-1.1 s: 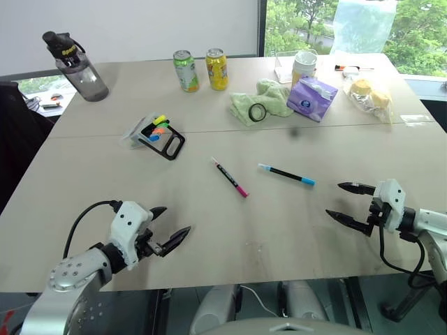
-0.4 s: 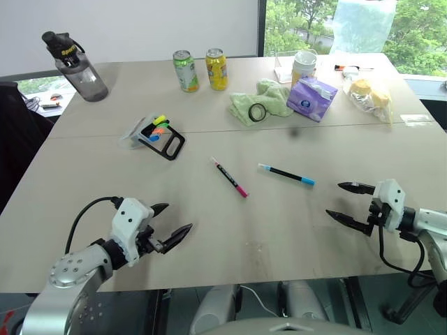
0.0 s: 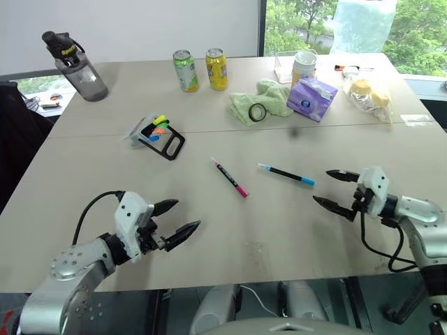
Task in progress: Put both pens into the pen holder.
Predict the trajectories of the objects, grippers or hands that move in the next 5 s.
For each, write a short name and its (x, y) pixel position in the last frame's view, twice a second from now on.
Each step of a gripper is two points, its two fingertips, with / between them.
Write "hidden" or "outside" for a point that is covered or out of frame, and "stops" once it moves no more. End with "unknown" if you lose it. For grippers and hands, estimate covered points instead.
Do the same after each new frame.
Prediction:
black pen with blue cap: (286, 174) (286, 175) (271, 171) (252, 162) (254, 158) (181, 142) (175, 125) (159, 129) (149, 133) hidden hidden
left gripper: (179, 201)/(201, 221) (206, 188)/(222, 217) (222, 167)/(234, 182) (246, 138)/(250, 133) (246, 141)/(250, 138) (203, 117)/(207, 114) (189, 120)/(193, 116) (172, 119)/(175, 115) (164, 119)/(167, 115) (159, 112)/(179, 122) (162, 125)/(192, 145)
right gripper: (325, 172)/(312, 196) (299, 171)/(290, 187) (284, 174)/(281, 179) (267, 168)/(265, 174) (274, 161)/(266, 178) (297, 155)/(288, 175) (296, 142)/(288, 165) (295, 139)/(286, 163) (295, 140)/(286, 164) (285, 150)/(275, 173) (270, 161)/(260, 184)

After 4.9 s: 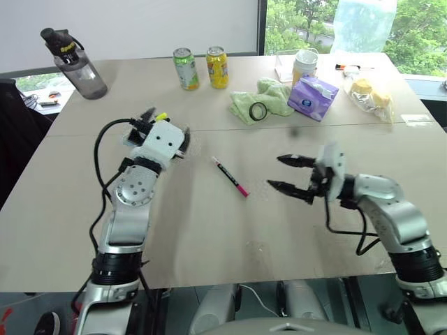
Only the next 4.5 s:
black pen with pink cap: (230, 177) (226, 177) (226, 177) (219, 167) (198, 143) (183, 131) (158, 110) hidden hidden hidden
left gripper: (155, 107)/(189, 128) (181, 175)/(202, 193) (156, 204)/(174, 228) (174, 174)/(191, 189) (193, 133)/(197, 127) (181, 119)/(185, 115) (164, 100)/(170, 99) (153, 101)/(170, 111) (142, 102)/(170, 123) (138, 104)/(172, 131)
right gripper: (277, 158)/(266, 181) (254, 172)/(242, 193) (236, 183)/(230, 193) (237, 174)/(233, 179) (230, 156)/(226, 164) (252, 154)/(243, 169) (274, 149)/(262, 168) (276, 144)/(265, 164) (278, 140)/(268, 160) (279, 137)/(270, 157)

